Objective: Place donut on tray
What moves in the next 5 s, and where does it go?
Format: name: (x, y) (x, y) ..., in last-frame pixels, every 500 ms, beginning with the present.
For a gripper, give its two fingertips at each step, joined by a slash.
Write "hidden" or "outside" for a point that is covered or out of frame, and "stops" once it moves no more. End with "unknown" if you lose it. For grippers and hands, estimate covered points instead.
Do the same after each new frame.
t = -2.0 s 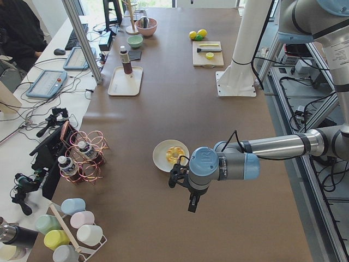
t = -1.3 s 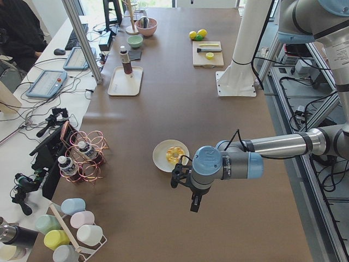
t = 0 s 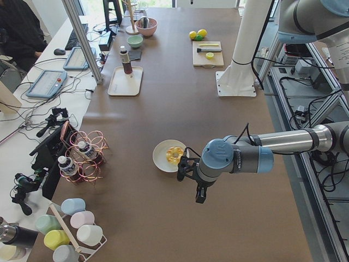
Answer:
robot's left gripper: (198, 198)/(201, 177) (199, 198)/(202, 177) (199, 198)/(202, 178) (200, 199)/(203, 178) (201, 199)/(204, 178) (201, 200)/(204, 179) (201, 202)/(203, 181) (184, 203)/(187, 182) (166, 191)/(168, 173) (167, 181)/(169, 165) (169, 182)/(170, 167)

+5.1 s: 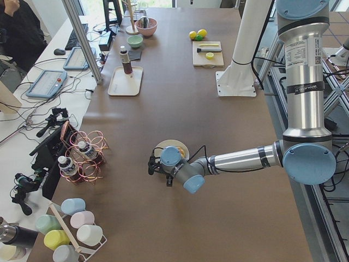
white round plate: (171, 156) (170, 154) (170, 153) (161, 134) (150, 113) (138, 95) (128, 86) (125, 83) stops
yellow glazed donut: (175, 155) (175, 154) (174, 152) (164, 134) (153, 113) (147, 102) hidden hidden (126, 81) stops
robot's left gripper: (169, 182)/(170, 168) (170, 177)/(171, 168) (170, 171)/(170, 170) (167, 158)/(167, 158) (150, 126)/(150, 125) (138, 102)/(138, 101) (130, 93)/(130, 93) (130, 89)/(129, 89) (131, 88)/(131, 88) (132, 90)/(130, 86) (135, 94)/(130, 86)

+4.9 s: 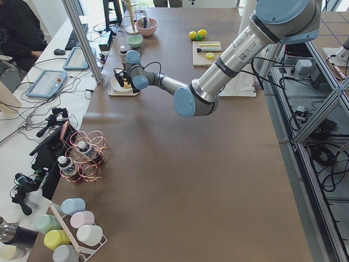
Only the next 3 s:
robot's left gripper: (134, 93)/(129, 85) (144, 109)/(140, 99) (155, 144)/(157, 130) (166, 179)/(172, 163) (172, 189)/(180, 173) (174, 191)/(183, 175) (176, 193)/(184, 176)

